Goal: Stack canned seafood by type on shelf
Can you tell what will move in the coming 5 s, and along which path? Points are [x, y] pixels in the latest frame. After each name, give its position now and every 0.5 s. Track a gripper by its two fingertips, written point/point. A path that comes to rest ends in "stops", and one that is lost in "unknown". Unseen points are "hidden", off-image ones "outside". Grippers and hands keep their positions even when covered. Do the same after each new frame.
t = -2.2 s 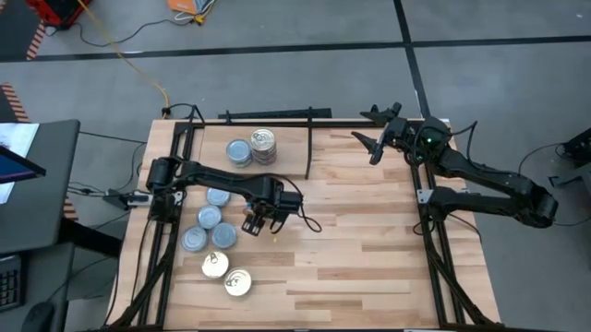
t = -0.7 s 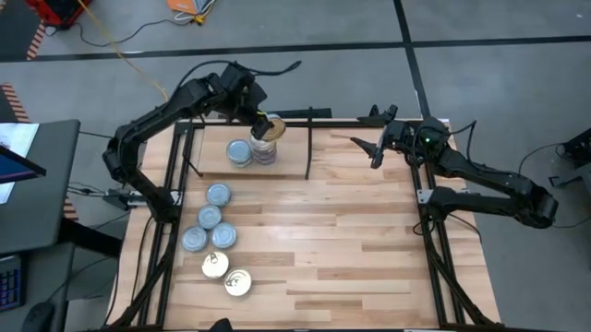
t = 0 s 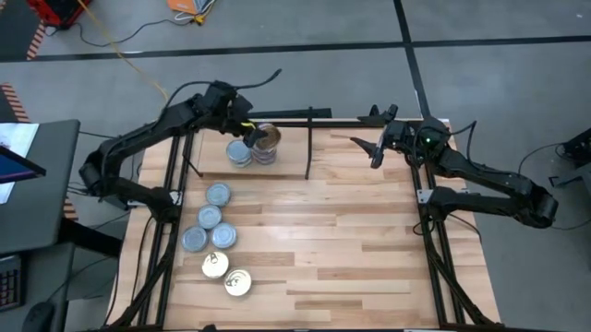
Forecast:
robot's left gripper: [261, 127]/[267, 133] [261, 129]/[267, 132] [259, 127]/[267, 131] [257, 127]/[267, 134] [253, 122]/[263, 132] [253, 153]/[254, 172] [240, 221]/[239, 239] [251, 256]/[249, 274] [249, 258]/[248, 273] [247, 253]/[246, 266] [242, 263]/[241, 277]
robot's right gripper: [351, 137]/[357, 117] [351, 136]/[357, 117] [351, 136]/[357, 117] [351, 136]/[357, 117] [351, 136]/[357, 117] [351, 136]/[358, 117] [349, 141]/[354, 123] [341, 164]/[341, 144] [336, 173]/[335, 152] stops

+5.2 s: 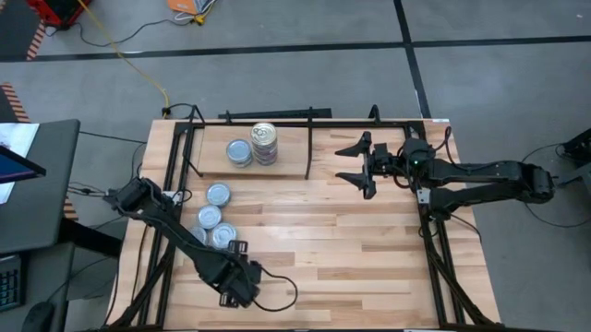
gold-lidded pink seafood can: hidden hidden [268, 252] [274, 240] [278, 232] [276, 241] [284, 243] [286, 243] [287, 242] [288, 242] [280, 228]
robot's left gripper: [243, 266]/[241, 280] [268, 228]/[269, 240] [268, 258]/[264, 269] [271, 246]/[269, 249] [272, 242]/[272, 242] [273, 256]/[273, 256] [286, 265]/[287, 272] [277, 234]/[289, 250] [284, 234]/[296, 249] [283, 234]/[293, 248] [275, 226]/[280, 236]

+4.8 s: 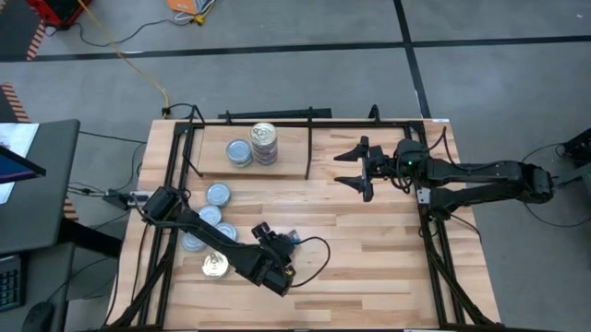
gold-lidded pink seafood can: [289, 243] [271, 200] [263, 150] [264, 134] [265, 127] stops
robot's left gripper: [283, 236]/[288, 246] [264, 190]/[269, 201] [253, 140]/[252, 150] [261, 125]/[259, 137] [265, 118]/[264, 129] [266, 122]/[263, 133] [265, 120]/[261, 130] [267, 123]/[262, 136] [267, 122]/[260, 139] [262, 125]/[255, 143] [261, 136]/[255, 153]
robot's right gripper: [334, 177]/[334, 158] [334, 177]/[334, 158] [334, 179]/[334, 159] [335, 168]/[336, 149] [340, 162]/[342, 144] stops

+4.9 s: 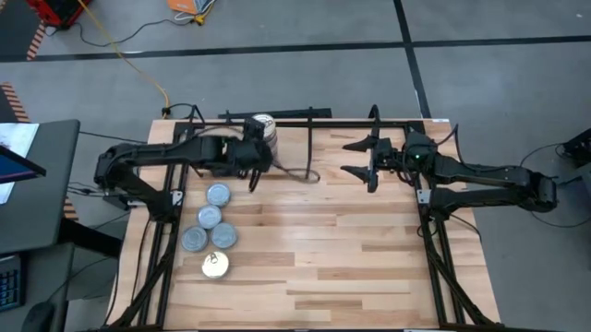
gold-lidded pink seafood can: [215, 266] [215, 266] [215, 266] [215, 266] [215, 266] [216, 264] [247, 249] [282, 235] [295, 233] [295, 233] [298, 228]
robot's left gripper: [261, 131]/[255, 148] [252, 205]/[250, 225] [233, 234]/[237, 252] [233, 245]/[237, 263] [218, 273]/[214, 293] [207, 259]/[197, 275] [242, 244]/[233, 256] [276, 211]/[272, 224] [286, 205]/[281, 221] [290, 235]/[279, 249] [294, 229]/[289, 235]
robot's right gripper: [341, 166]/[343, 146] [341, 164]/[343, 145] [341, 170]/[341, 151] [340, 176]/[340, 156] [341, 174]/[341, 153] [340, 176]/[340, 156] stops

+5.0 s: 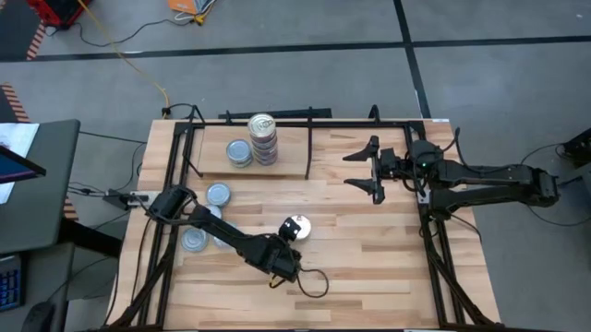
gold-lidded pink seafood can: [298, 228] [301, 217] hidden hidden hidden hidden hidden hidden [285, 149] [273, 128] [268, 125]
robot's left gripper: [294, 229]/[289, 235] [293, 228]/[293, 228] [288, 234]/[288, 235] [297, 240]/[297, 247] [297, 218]/[294, 238] [296, 210]/[286, 228] [289, 215]/[280, 228] [284, 205]/[279, 215] [280, 144]/[283, 153] [267, 122]/[270, 129] [259, 119]/[263, 123]
robot's right gripper: [344, 179]/[343, 158] [344, 179]/[343, 158] [344, 179]/[343, 158] [344, 179]/[343, 158] [343, 178]/[343, 158] [345, 170]/[347, 151] [356, 165]/[358, 145] [361, 155]/[365, 135] stops

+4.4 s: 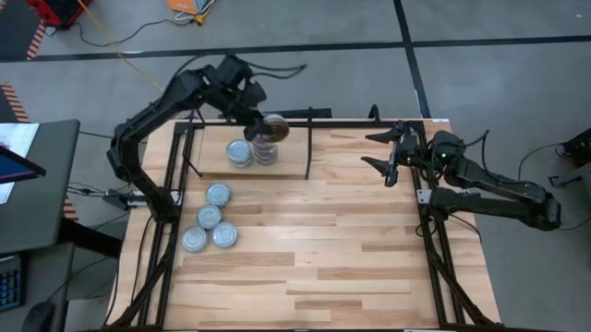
gold-lidded pink seafood can: [274, 128] [269, 125] [263, 122] [260, 120] [260, 121] [261, 120] [261, 119] [262, 118] [261, 119] [260, 119] hidden
robot's left gripper: [269, 126]/[272, 133] [259, 116]/[262, 121] [258, 123]/[262, 129] [258, 119]/[264, 126] [259, 120]/[263, 124] [261, 114]/[263, 116] [265, 119]/[268, 120] [263, 119]/[268, 121] [260, 112]/[266, 116] [260, 99]/[264, 109] [283, 138]/[282, 158]

